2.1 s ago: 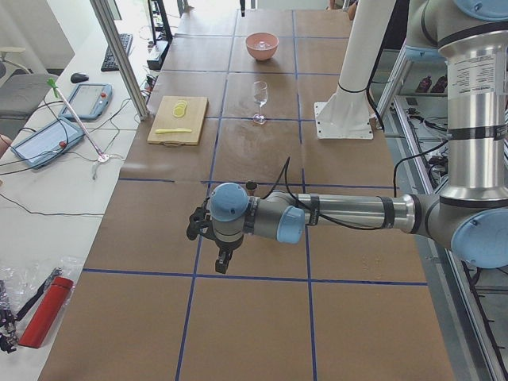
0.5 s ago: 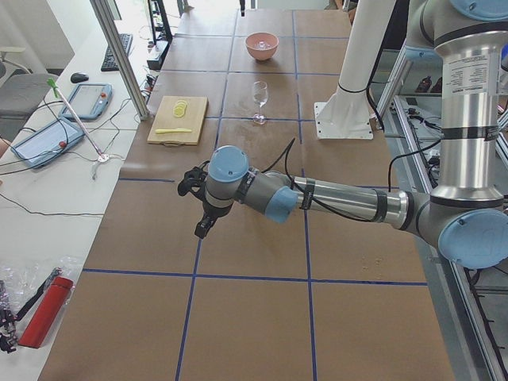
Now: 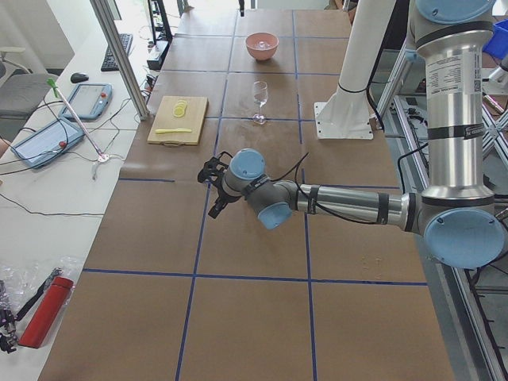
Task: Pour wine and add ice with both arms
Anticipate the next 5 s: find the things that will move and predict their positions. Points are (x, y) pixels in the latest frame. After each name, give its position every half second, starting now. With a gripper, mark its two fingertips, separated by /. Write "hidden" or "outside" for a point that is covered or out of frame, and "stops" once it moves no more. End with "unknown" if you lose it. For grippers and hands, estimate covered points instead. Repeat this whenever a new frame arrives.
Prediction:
robot's left gripper: (217, 211)/(231, 192) (239, 209)/(254, 193) (258, 208)/(275, 194) (262, 207)/(276, 191) (263, 204)/(273, 186) (259, 205)/(267, 188) (253, 205)/(259, 188) (249, 204)/(255, 188) (248, 204)/(253, 190) stops

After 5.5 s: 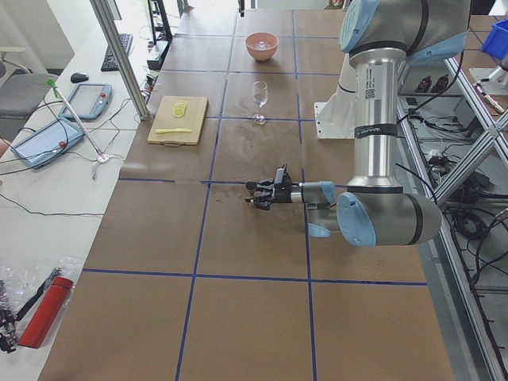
steel jigger: (252, 194) (251, 189) (250, 184) (250, 175) (252, 151) (253, 128) (255, 115) (257, 104) (260, 94) stops
robot's left gripper: (245, 200)/(249, 190) (246, 196)/(247, 192) (246, 193)/(247, 190) (246, 178)/(248, 174) (246, 150)/(248, 147) (248, 120)/(249, 118) (249, 106)/(251, 105) (253, 100)/(255, 98) (253, 98)/(255, 97) stops

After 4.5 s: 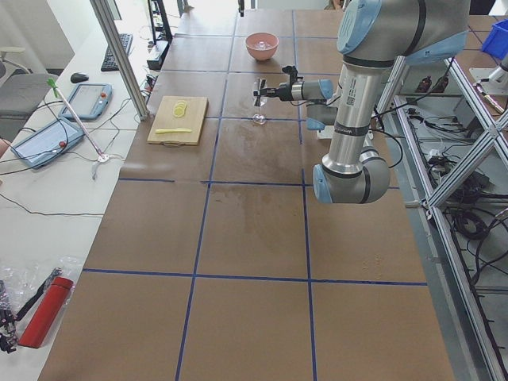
steel jigger: (260, 92) (259, 91) (257, 89) (256, 88) (256, 86) (254, 86) (253, 90) (254, 106) (254, 138) (252, 167) (252, 179)
robot's left gripper: (254, 95)/(256, 95) (253, 95)/(255, 96) (252, 94)/(254, 96) (250, 88)/(252, 91) (250, 88)/(252, 91) (248, 86)/(250, 90) (247, 86)/(249, 89) (249, 105)/(251, 105) (250, 146)/(252, 143) (248, 174)/(250, 171) (249, 186)/(251, 183)

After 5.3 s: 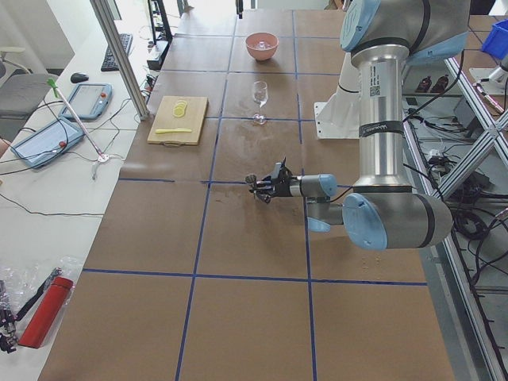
robot's left gripper: (250, 191)/(251, 187) (248, 193)/(249, 189) (248, 195)/(249, 191) (249, 195)/(250, 191) (250, 195)/(251, 191) (250, 195)/(252, 190) (251, 196)/(252, 190) (251, 199)/(255, 186) (256, 202)/(262, 184) (267, 212)/(275, 195) (271, 231)/(281, 214)

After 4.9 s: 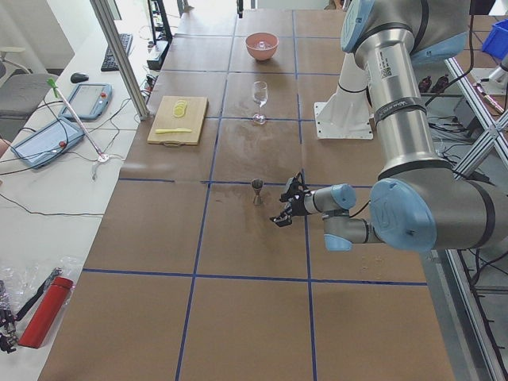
clear ice cube: (260, 45) (260, 45) (260, 45) (260, 45) (260, 45) (260, 45) (260, 44) (255, 50) (250, 56) (252, 70) (253, 79)
robot's left gripper: (272, 228)/(281, 211) (260, 245)/(270, 227) (242, 248)/(252, 226) (237, 244)/(241, 219) (238, 243)/(241, 219) (238, 240)/(241, 215) (240, 238)/(243, 213) (241, 238)/(245, 213) (242, 238)/(246, 213) stops
robot's right gripper: (242, 21)/(240, 17) (244, 30)/(243, 25) (252, 38)/(252, 32) (257, 44)/(260, 37) (258, 48)/(263, 41) (260, 48)/(262, 45) (261, 45)/(262, 43) (253, 44)/(254, 43) (249, 60)/(251, 59) (249, 77)/(251, 77) (250, 79)/(253, 78)

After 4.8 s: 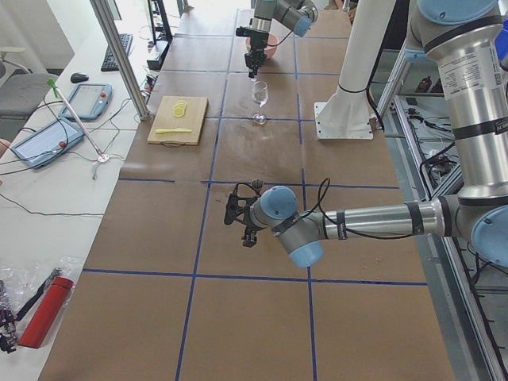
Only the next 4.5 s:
clear ice cube: (252, 79) (255, 79) (256, 86) (258, 93) (260, 99) stops
robot's left gripper: (244, 238)/(249, 213) (245, 239)/(250, 214) (245, 239)/(250, 213) (245, 239)/(250, 214) (243, 241)/(248, 215) (240, 245)/(247, 220) (230, 263)/(240, 239) (206, 267)/(216, 241) (208, 264)/(216, 237) (212, 257)/(220, 230)
robot's right gripper: (249, 79)/(252, 79) (252, 79)/(255, 79) (254, 81)/(257, 80) (251, 76)/(261, 75) (245, 57)/(256, 56) (241, 32)/(248, 28) (240, 14)/(243, 8) stops

